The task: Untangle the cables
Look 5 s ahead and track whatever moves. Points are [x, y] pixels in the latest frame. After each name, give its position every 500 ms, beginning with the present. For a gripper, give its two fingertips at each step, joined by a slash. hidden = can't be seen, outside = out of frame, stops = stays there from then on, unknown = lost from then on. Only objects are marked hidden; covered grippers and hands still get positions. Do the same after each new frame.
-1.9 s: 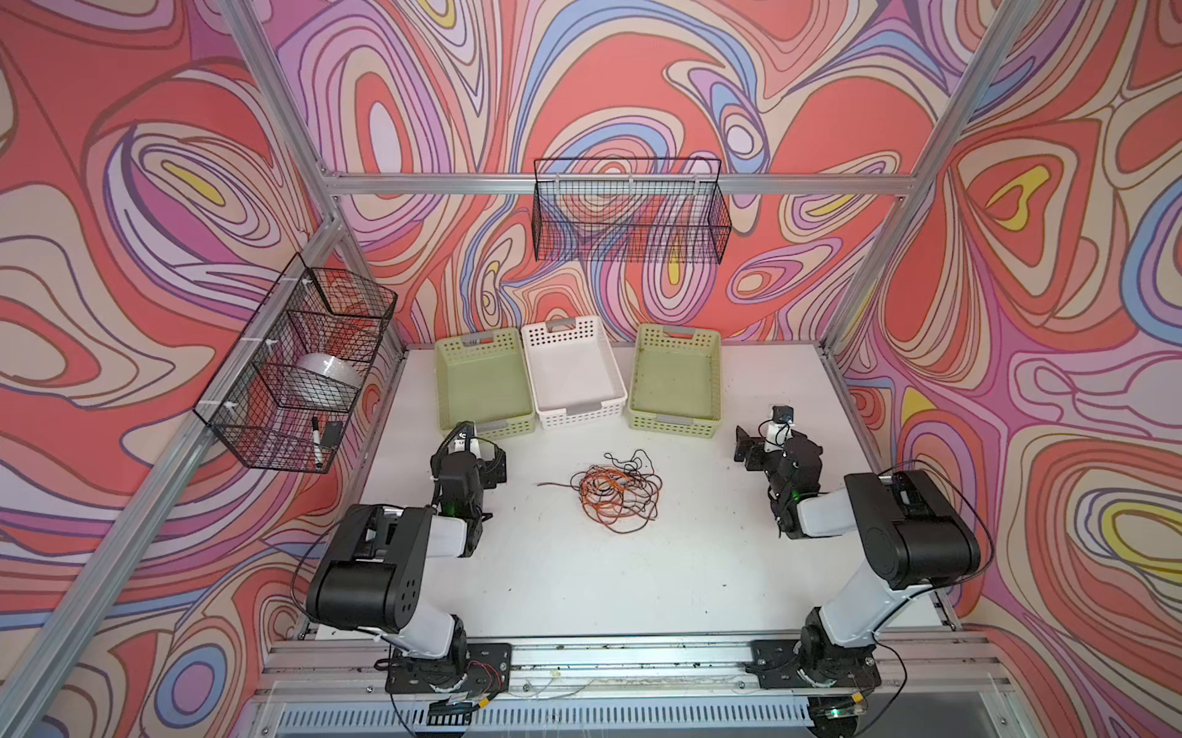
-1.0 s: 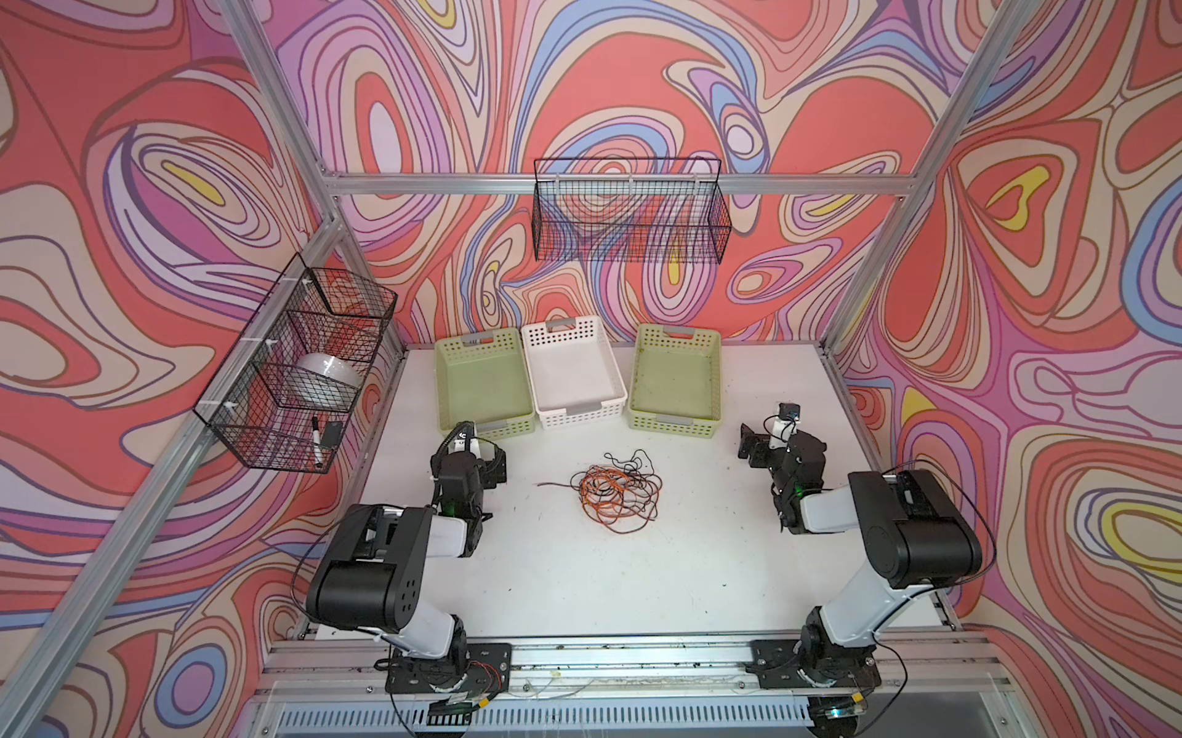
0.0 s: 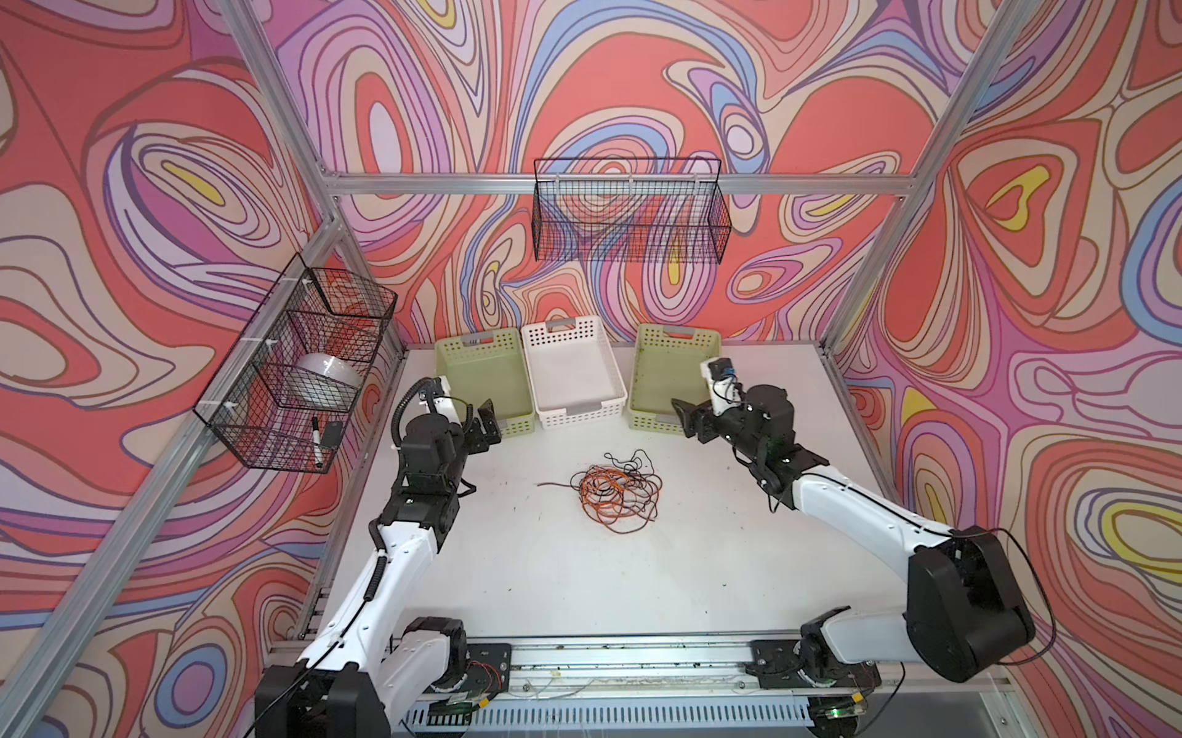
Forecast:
red cable: [608, 491] [608, 491] [609, 494] [611, 497] [611, 498] [611, 498] [611, 498] [611, 498] [610, 487] [612, 473] [617, 462]
robot's left gripper: [444, 412]/[490, 403] [478, 461]/[511, 439] [503, 476]/[535, 454] [524, 485]/[550, 459] [534, 497]/[553, 475] [535, 491]/[548, 477] [539, 483]/[546, 476] [544, 478]/[544, 478] [561, 435]/[561, 435] [613, 383]/[613, 383] [626, 363]/[627, 363]
robot's right gripper: [672, 402]/[705, 386] [572, 494]/[594, 468] [589, 490]/[595, 484] [591, 487]/[591, 487] [588, 486]/[588, 486] [588, 487]/[588, 487] [587, 488]/[587, 488] [586, 489]/[586, 489] [591, 464]/[608, 444] [595, 450]/[610, 429] [604, 474]/[617, 457]

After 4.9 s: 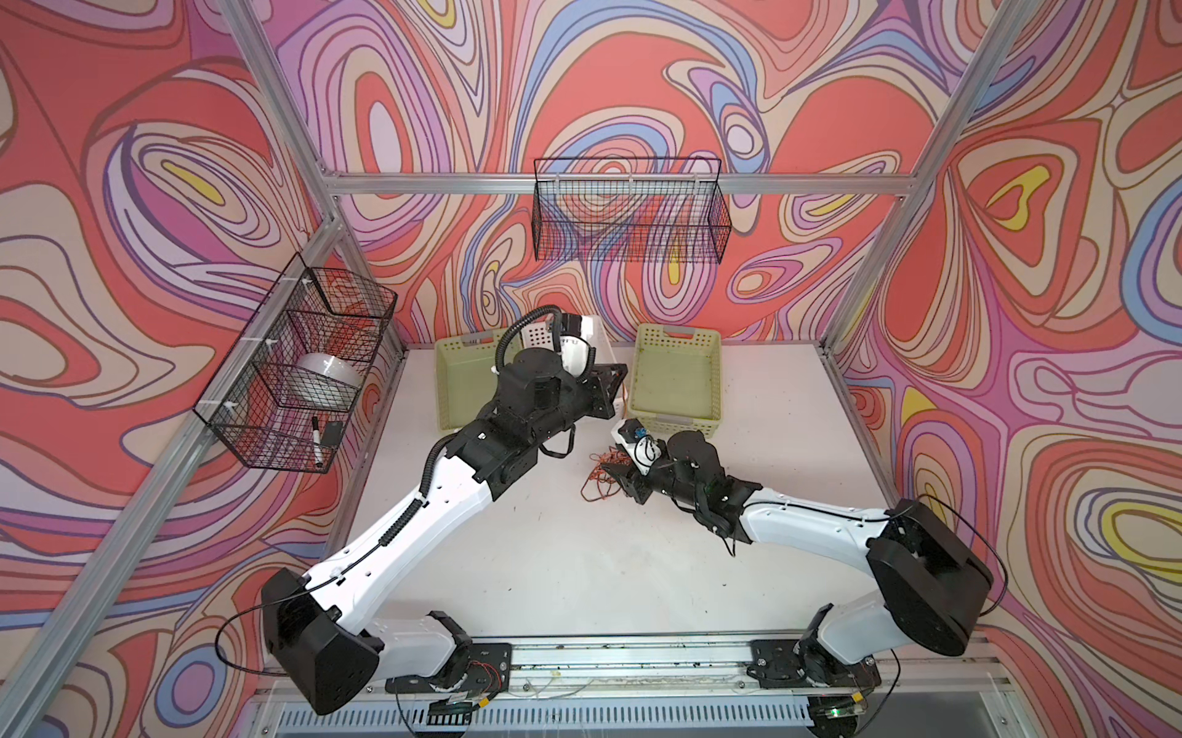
red cable: [615, 463] [623, 460] [632, 467] [639, 472] [643, 469] [641, 469] [644, 460] [647, 452] [646, 426] [643, 376] [618, 336]
red cable: [613, 476] [623, 473] [633, 483] [641, 489] [641, 480] [641, 482] [639, 489] [638, 496] stops
orange cable: [613, 474] [625, 473] [635, 484] [645, 491] [645, 480] [643, 482] [642, 491] [641, 500] stops
black cable: [624, 469] [630, 469] [640, 476] [648, 480] [648, 470] [648, 472] [647, 478] stops
black cable: [624, 472] [630, 473] [641, 481] [650, 485] [650, 474] [648, 476] [648, 482] stops
robot's left gripper: [625, 368]/[626, 368] [628, 356]/[628, 356] [634, 361]/[635, 361] [619, 362]/[647, 368] [608, 419]/[639, 428] [648, 418]/[657, 421] [647, 402]/[647, 402] [655, 383]/[656, 383] [662, 341]/[663, 342] [667, 279]/[668, 280] [631, 239]/[632, 239]
robot's right gripper: [602, 465]/[616, 449] [617, 483]/[633, 461] [623, 437]/[637, 423] [632, 420]/[632, 420] [636, 390]/[636, 390] [631, 393]/[631, 393] [643, 410]/[656, 400] [640, 448]/[651, 439] [635, 474]/[639, 472] [636, 485]/[644, 483] [636, 463]/[652, 456]

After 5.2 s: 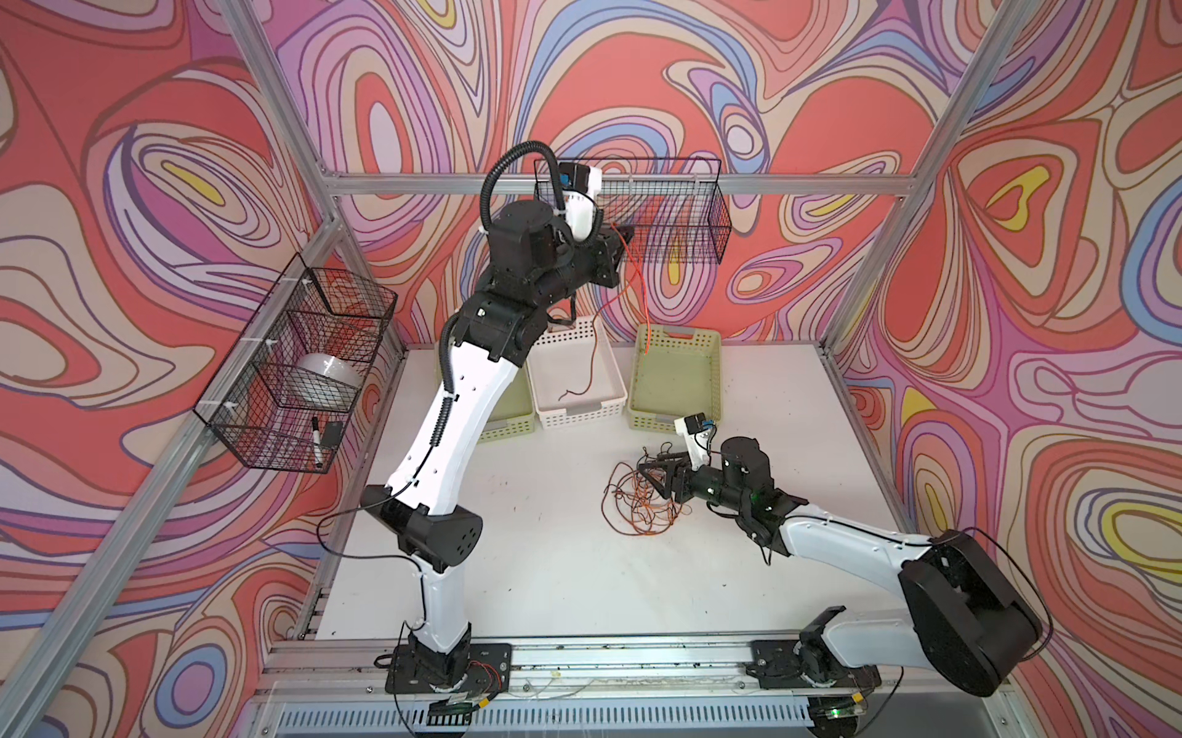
red cable: [602, 321] [578, 336] [581, 363] [583, 375] [579, 380] stops
robot's left gripper: [629, 229]/[630, 229] [591, 255]/[592, 255] [575, 343]/[575, 343] [558, 359]/[559, 359] [533, 377]/[557, 366] [536, 372]/[563, 362] [580, 421]/[607, 433] [584, 448]/[609, 463] [553, 447]/[582, 461] [586, 459]/[607, 478] [616, 445]/[631, 461]
robot's right gripper: [640, 467]/[657, 459] [653, 472]/[670, 467] [666, 473]/[685, 470] [669, 476]/[688, 474] [669, 479]/[689, 476] [661, 464]/[680, 461] [644, 475]/[661, 470] [622, 479]/[639, 473] [626, 481]/[628, 480] [629, 473]/[629, 473] [632, 473]/[632, 473]

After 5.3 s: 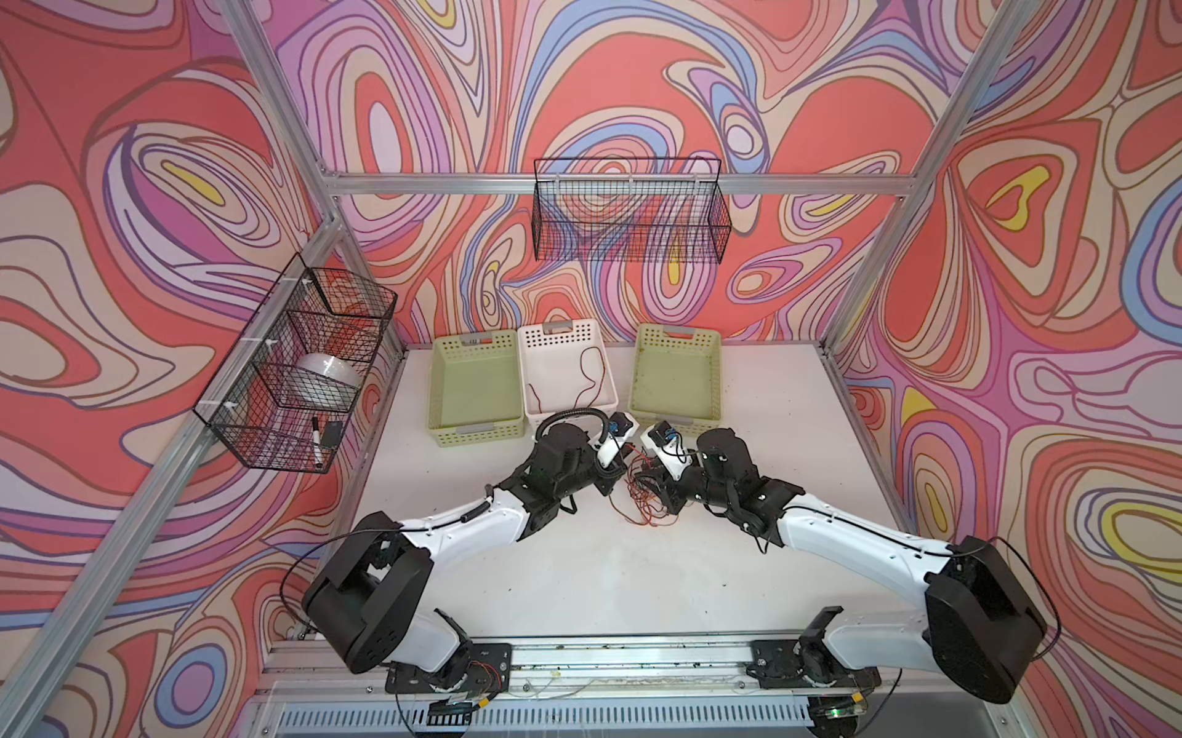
red cable: [645, 493] [643, 474] [643, 432] [641, 391] [637, 353] [626, 314] [600, 312] [590, 294] [581, 306] [574, 325] [579, 340]
black cable: [645, 482] [632, 483] [622, 485] stops
robot's left gripper: [633, 447]/[634, 447] [652, 401]/[653, 401] [657, 338]/[658, 339] [647, 290]/[648, 291] [641, 232]/[642, 232] [615, 166]/[616, 166] [568, 121]/[570, 121] [554, 124]/[556, 124] [537, 105]/[539, 105] [560, 172]/[561, 173] [551, 231]/[553, 231]
robot's right gripper: [637, 475]/[641, 470] [634, 473]/[640, 470] [634, 482]/[639, 481] [634, 487]/[639, 486] [631, 490]/[639, 488] stops

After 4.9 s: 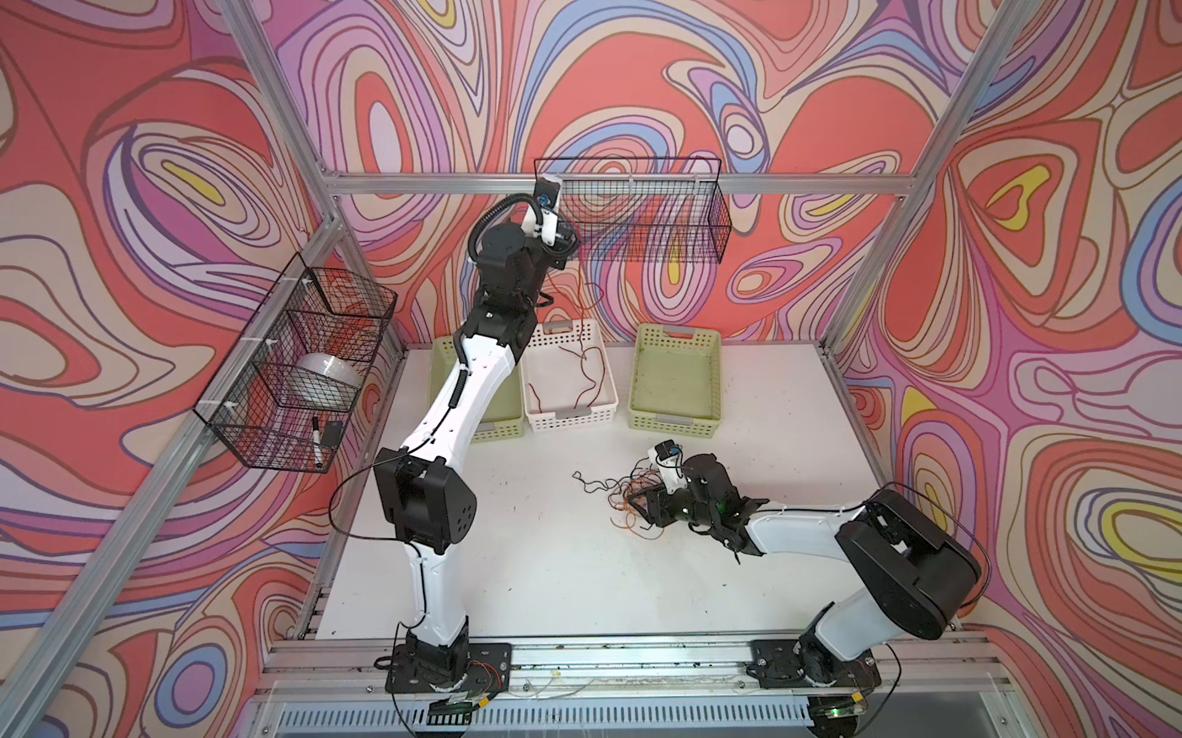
red cable: [578, 332] [581, 367] [578, 375] [577, 375] [573, 377] stops
robot's left gripper: [553, 204]/[554, 204] [548, 309]/[549, 310] [540, 328]/[541, 328] [541, 351]/[555, 351] [534, 361]/[563, 362] [530, 361]/[557, 364] [523, 362]/[553, 369] [567, 434]/[592, 445] [556, 469]/[584, 466] [567, 479]/[585, 475] [584, 478]/[591, 477]
robot's right gripper: [628, 499]/[644, 493] [637, 489]/[655, 482] [650, 488]/[669, 482] [654, 485]/[674, 479] [650, 480]/[670, 474] [629, 460]/[648, 454] [643, 467]/[659, 463] [652, 478]/[667, 474] [652, 485]/[665, 481] stops

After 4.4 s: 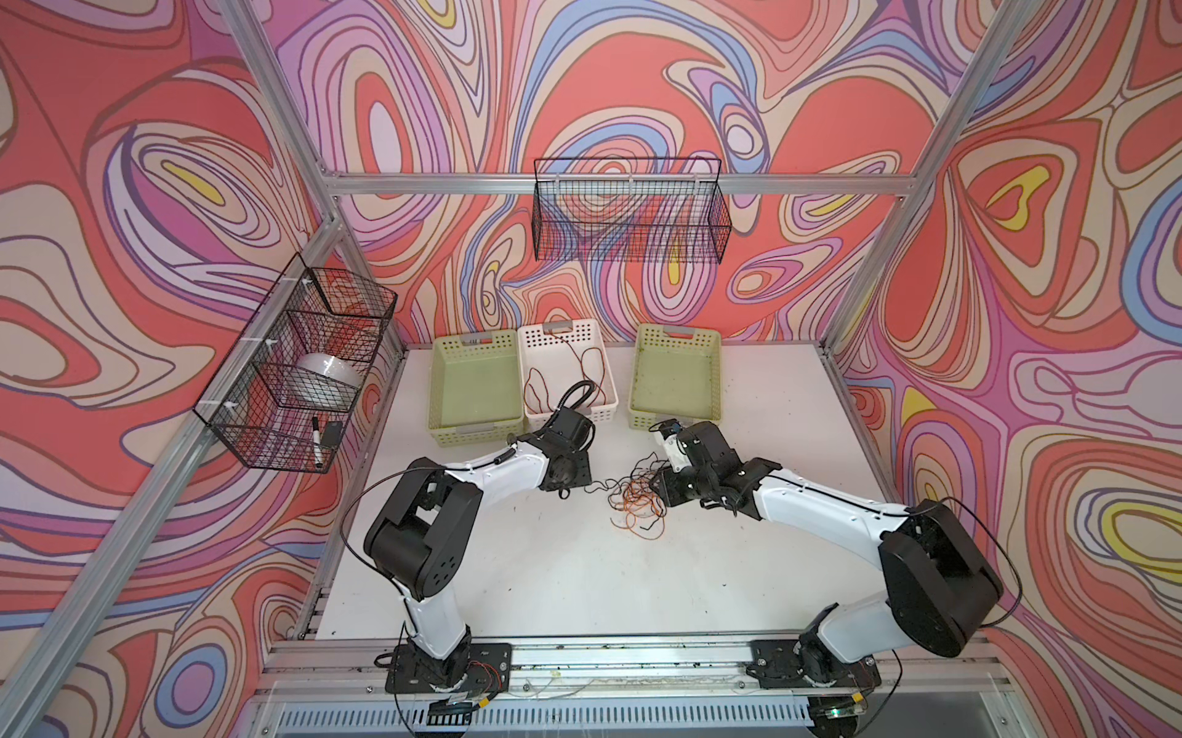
orange cable: [637, 509] [637, 509] [637, 509] [637, 510] [636, 514] [638, 524] [637, 528] stops
black cable: [619, 485] [624, 484] [630, 482] [639, 478] [647, 469] [651, 443] [634, 399] [611, 351] [603, 368] [639, 404] [648, 413]
black cable: [645, 493] [644, 493] [643, 494] [642, 496] [640, 501] [639, 508] stops
robot's left gripper: [563, 477]/[585, 474] [582, 476]/[590, 475] [592, 475]/[593, 475] [633, 440]/[633, 440] [665, 419]/[665, 419] [669, 373]/[669, 373] [653, 292]/[654, 292] [630, 221]/[631, 221] [617, 232]/[618, 232] [647, 293]/[647, 293] [656, 310]/[657, 310]
robot's right gripper: [650, 485]/[660, 481] [648, 484]/[657, 480] [643, 483]/[655, 478] [634, 481]/[649, 471] [632, 472]/[647, 464] [633, 487]/[639, 485] [635, 496]/[639, 494] [632, 493]/[637, 492] [636, 472]/[654, 462] [647, 425]/[667, 409] [631, 400]/[647, 389]

